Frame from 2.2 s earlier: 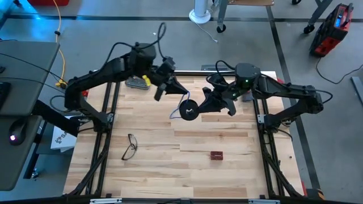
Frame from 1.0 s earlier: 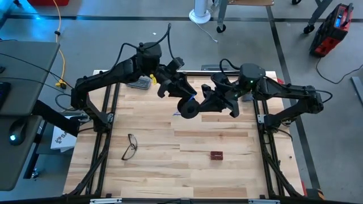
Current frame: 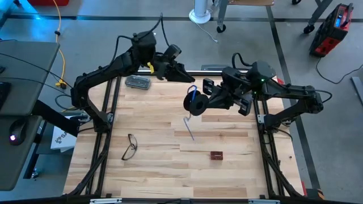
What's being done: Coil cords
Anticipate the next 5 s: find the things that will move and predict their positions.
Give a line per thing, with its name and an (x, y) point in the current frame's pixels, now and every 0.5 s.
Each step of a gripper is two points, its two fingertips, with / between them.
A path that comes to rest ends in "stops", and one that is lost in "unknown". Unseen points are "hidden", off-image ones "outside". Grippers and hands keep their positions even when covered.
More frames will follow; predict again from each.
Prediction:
black spool: (196, 103) (208, 85) (205, 71) (208, 66) stops
blue cord: (190, 109) (203, 96) (209, 104) (205, 92) (208, 96) (206, 97) (206, 96) (208, 98) (204, 96) (207, 97) (204, 97)
robot's left gripper: (194, 80)/(191, 81) (173, 65)/(171, 69) (186, 65)/(185, 73) (202, 77)/(203, 86) (207, 83)/(207, 91) (209, 85)/(210, 93) (209, 88)/(209, 94) (210, 88)/(210, 91) (208, 91)/(208, 96) stops
robot's right gripper: (205, 105)/(205, 105) (215, 92)/(215, 92) (209, 81)/(209, 81) (213, 74)/(213, 74) stops

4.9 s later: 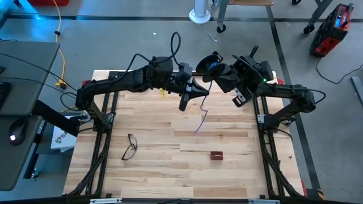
black spool: (209, 67) (208, 60) (208, 52) (203, 55) (199, 58) (198, 62) (198, 58) (197, 69) (196, 81) (193, 96) (187, 108)
blue cord: (206, 96) (194, 98) (182, 99) (174, 100) (166, 101) (164, 102) (165, 102) (163, 105) (160, 104) (166, 100) (175, 100)
robot's left gripper: (208, 93)/(208, 93) (193, 99)/(193, 99) (178, 101)/(178, 101) (169, 102)/(169, 102) (160, 101)/(160, 101) (157, 100)/(157, 100) (157, 102)/(157, 102) (158, 98)/(157, 98) (153, 91)/(153, 91) (160, 77)/(160, 77) (173, 74)/(173, 74)
robot's right gripper: (213, 77)/(213, 77) (216, 73)/(216, 73) (211, 61)/(211, 61) (207, 55)/(207, 55) (202, 66)/(202, 66) (204, 70)/(204, 70) (204, 62)/(204, 62) (203, 75)/(203, 75) (202, 84)/(202, 84) (203, 100)/(203, 100) (194, 114)/(194, 114)

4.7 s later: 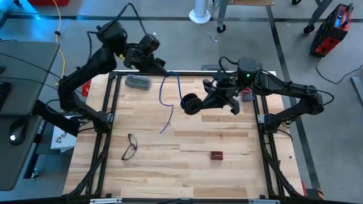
black spool: (191, 104) (184, 111) (186, 105) (188, 98) (190, 91) (191, 89) (194, 83) (197, 78) (199, 72) (202, 65) (204, 66)
blue cord: (171, 97) (179, 102) (181, 107) (181, 111) (180, 114) (178, 116) (177, 115) (178, 108) (187, 101) (196, 94) (203, 90)
robot's left gripper: (169, 75)/(169, 75) (179, 77)/(179, 77) (185, 86)/(184, 86) (189, 98)/(189, 97) (187, 104)/(187, 104) (178, 109)/(178, 109) (178, 111)/(176, 110) (164, 96)/(164, 97) (164, 80)/(165, 84) (188, 91)/(189, 97) (201, 96)/(201, 102)
robot's right gripper: (200, 108)/(200, 108) (192, 117)/(192, 117) (193, 112)/(193, 112) (194, 104)/(194, 104) (196, 99)/(196, 99) (197, 96)/(197, 96) (199, 93)/(199, 93) (200, 89)/(200, 89) (198, 79)/(198, 79) (204, 75)/(204, 75) (207, 78)/(207, 78)

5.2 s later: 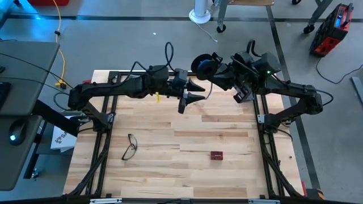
blue cord: (205, 88) (209, 95) (205, 88) (205, 94) (205, 95) (206, 95) (207, 95) (207, 96) (207, 97) (202, 99) (189, 103)
robot's left gripper: (204, 91)/(204, 98) (205, 100)/(204, 107) (206, 95)/(206, 102) (203, 93)/(203, 101) (204, 100)/(203, 107) (205, 101)/(205, 107) (205, 101)/(205, 106) (206, 101)/(206, 106) (208, 103)/(207, 107) (206, 106)/(206, 107) (185, 104)/(185, 104)

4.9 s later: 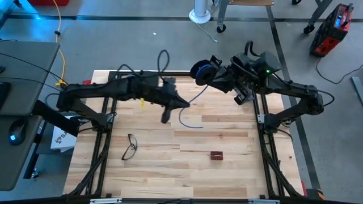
black spool: (203, 73) (202, 63) (194, 71) (193, 80) (191, 94) (190, 107) (188, 113) (185, 110) (182, 105) (185, 91) (188, 79)
blue cord: (192, 102) (178, 107) (167, 111) (158, 105) (158, 111) (164, 107) (170, 103) (176, 104) (184, 106) stops
robot's left gripper: (189, 105)/(189, 105) (172, 113)/(172, 113) (159, 114)/(159, 114) (145, 107)/(145, 107) (146, 107)/(146, 107) (160, 97)/(160, 97) (163, 88)/(163, 88) (177, 89)/(177, 89) (187, 91)/(187, 92) (190, 95)/(190, 95) (187, 103)/(187, 103)
robot's right gripper: (207, 82)/(207, 82) (206, 72)/(206, 72) (199, 79)/(199, 79) (200, 88)/(200, 88) (200, 102)/(200, 102) (198, 114)/(198, 114) (199, 116)/(199, 116) (193, 122)/(193, 122) (189, 110)/(189, 110) (191, 99)/(191, 99) (193, 88)/(193, 88)

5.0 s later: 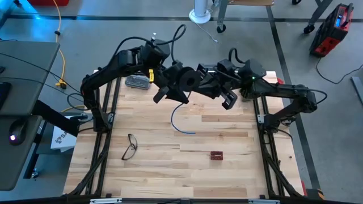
black spool: (188, 79) (187, 77) (187, 77) (185, 79) (181, 86) (182, 88) (180, 88) (170, 86) (174, 79) (181, 80) (183, 80)
blue cord: (182, 108) (173, 104) (167, 104) (184, 83) (186, 82) (189, 89) (186, 92) (178, 84) (182, 82) (188, 85) (191, 86)
robot's left gripper: (187, 103)/(187, 103) (174, 102)/(174, 102) (163, 102)/(163, 102) (155, 98)/(155, 104) (159, 76)/(159, 84) (174, 81)/(174, 89) (175, 86)/(176, 86) (164, 82)/(164, 82) (167, 76)/(167, 76) (174, 75)/(174, 75) (177, 76)/(177, 76)
robot's right gripper: (193, 88)/(193, 88) (194, 84)/(194, 84) (191, 87)/(191, 87) (191, 87)/(191, 87) (187, 92)/(187, 92) (188, 95)/(188, 95) (188, 96)/(188, 96) (188, 90)/(186, 87) (191, 87)/(190, 79) (189, 89)/(188, 83) (189, 87)/(188, 84)

